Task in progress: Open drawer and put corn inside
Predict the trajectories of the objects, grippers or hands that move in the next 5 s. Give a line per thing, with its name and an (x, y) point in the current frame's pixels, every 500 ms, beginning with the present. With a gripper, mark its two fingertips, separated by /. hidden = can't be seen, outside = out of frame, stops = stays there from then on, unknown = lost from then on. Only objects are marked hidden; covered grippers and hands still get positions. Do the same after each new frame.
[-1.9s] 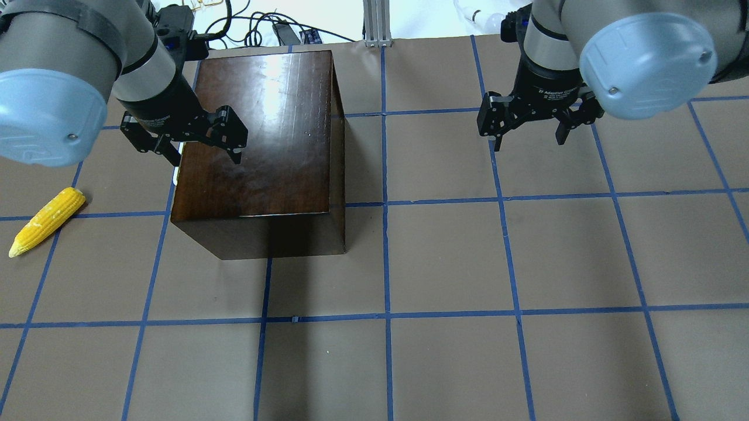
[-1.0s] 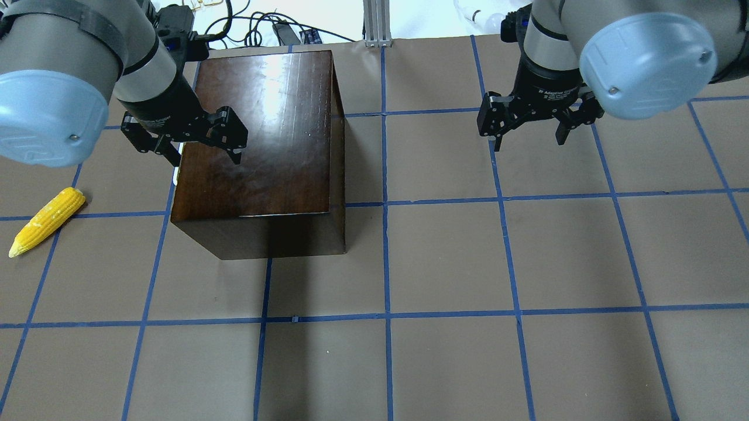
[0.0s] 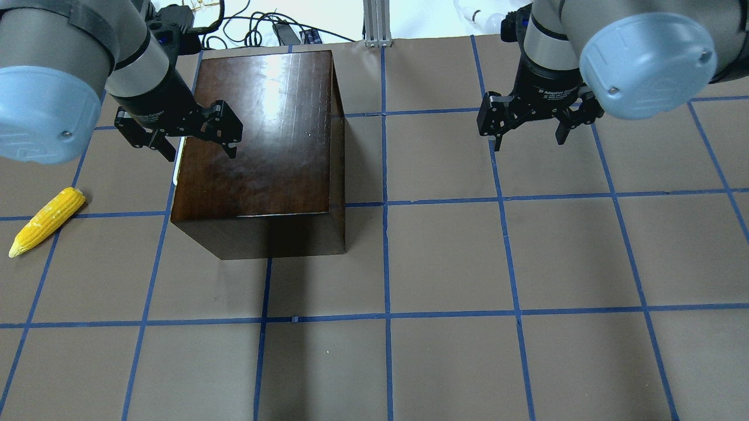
robot's left gripper: (176, 156)/(232, 153) (176, 157)/(231, 154) (167, 157)/(222, 152) (129, 141)/(183, 137) (99, 139)/(150, 131) (88, 146)/(132, 136) (115, 153)/(152, 146) (132, 154)/(165, 148) (143, 157)/(174, 150) (147, 157)/(178, 147) (152, 159)/(182, 147)

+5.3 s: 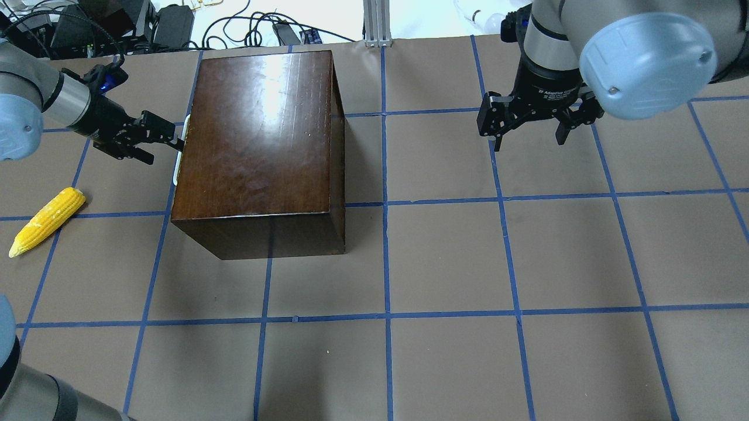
wooden drawer with white handle: (239, 151) (239, 151) (238, 151) (235, 151) (230, 151) (220, 152) (211, 153) (203, 153) (195, 154) (187, 154) (182, 155)
robot's left gripper: (154, 160)/(184, 148) (157, 162)/(187, 151) (160, 164)/(190, 153) (158, 164)/(188, 153) (150, 162)/(179, 153) (139, 161)/(168, 153) (131, 161)/(160, 153) (121, 160)/(150, 153) (114, 162)/(143, 156) (104, 160)/(134, 156) (99, 162)/(129, 157)

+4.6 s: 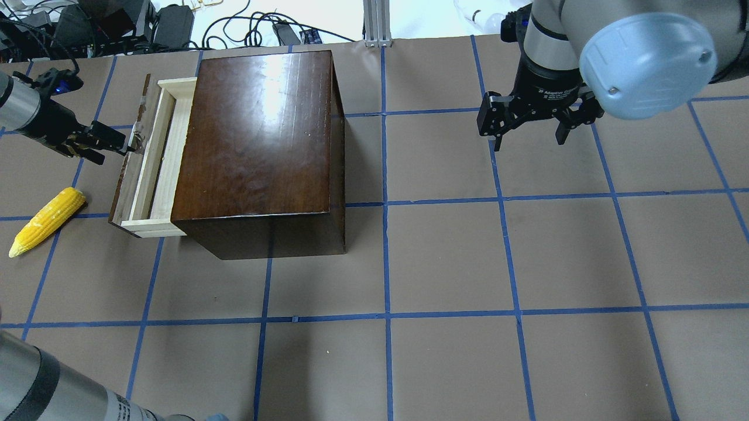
yellow corn cob: (48, 220) (48, 220) (48, 220) (48, 220) (48, 220) (48, 220) (48, 220) (48, 220) (46, 214) (42, 192) (44, 155)
robot's left gripper: (103, 161)/(133, 156) (99, 162)/(129, 157) (84, 155)/(116, 151) (53, 145)/(88, 149) (32, 154)/(60, 172) (20, 174)/(37, 199) (30, 184)/(43, 211) (42, 194)/(54, 220) (51, 203)/(58, 216) (46, 178)/(55, 188) (42, 139)/(52, 145)

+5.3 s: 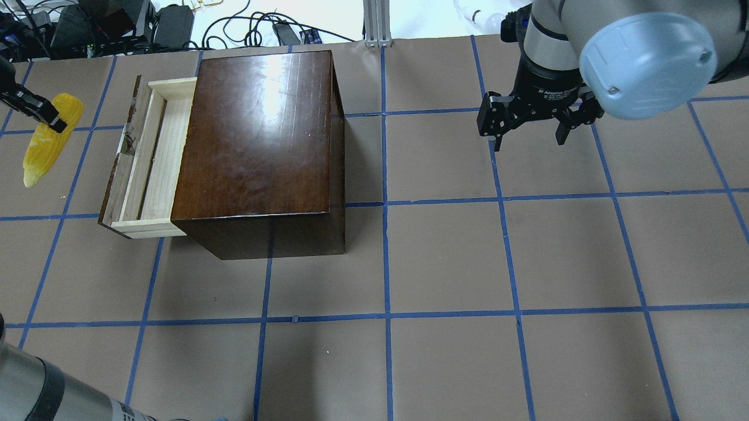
yellow corn cob: (52, 138) (88, 117) (118, 125) (147, 138) (162, 146) (167, 153) stops
robot's left gripper: (52, 124)/(61, 127) (84, 103)/(95, 105) (132, 107)/(143, 107) (150, 128)/(160, 128) (160, 137)/(169, 136) (155, 139)/(177, 137) (142, 134)/(178, 130) (125, 118)/(164, 116) (119, 101)/(166, 102) (161, 95)/(215, 93) (180, 111)/(235, 106)

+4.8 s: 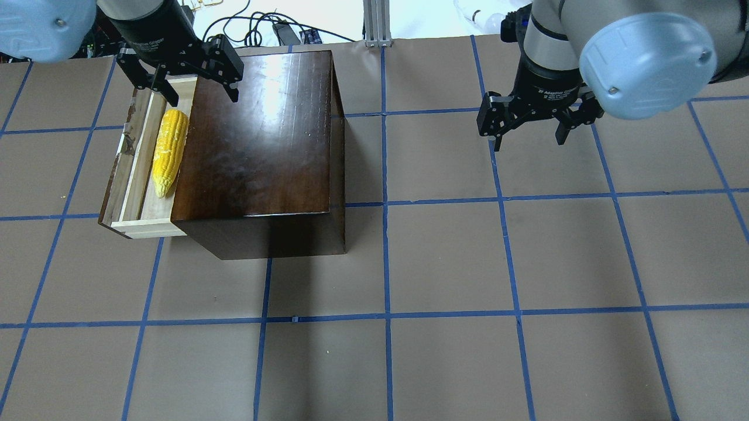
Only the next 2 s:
robot's left gripper: (179, 103)/(234, 98) (182, 132)/(238, 128) (188, 148)/(243, 144) stops

